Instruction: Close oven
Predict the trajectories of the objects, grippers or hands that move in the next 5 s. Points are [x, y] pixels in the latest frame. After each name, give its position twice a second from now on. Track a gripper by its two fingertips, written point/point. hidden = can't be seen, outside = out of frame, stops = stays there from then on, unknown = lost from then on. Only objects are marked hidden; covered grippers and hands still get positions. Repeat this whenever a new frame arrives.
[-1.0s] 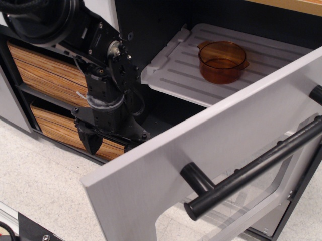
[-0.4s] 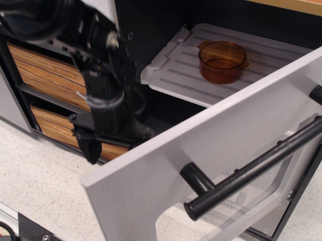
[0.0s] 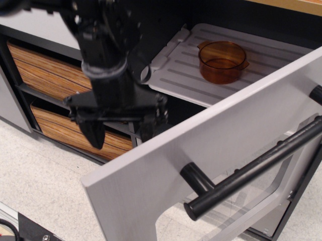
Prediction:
gray oven door with black handle: [214, 176] [214, 176] [214, 176] [214, 176] [214, 176] [201, 159] [193, 139] [192, 135] [192, 135] [196, 117] [200, 99]
black robot gripper: [99, 149]/[146, 144] [120, 141]/[178, 129] [142, 125]/[217, 110] [175, 143]/[268, 129] [193, 208]/[280, 203] [170, 170]/[245, 162] [156, 126]/[223, 114] [138, 131]/[209, 126] [154, 190]/[219, 196] [155, 156]/[214, 156] [156, 122]/[209, 115]

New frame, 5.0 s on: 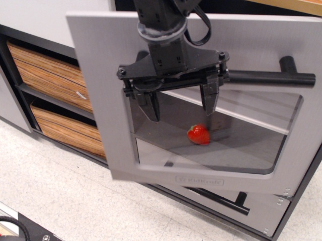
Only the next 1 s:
gray oven door with black handle: [200, 99] [209, 91] [217, 86]
black robot gripper: [156, 122]/[209, 115] [164, 108]/[213, 101] [170, 96]/[215, 88]

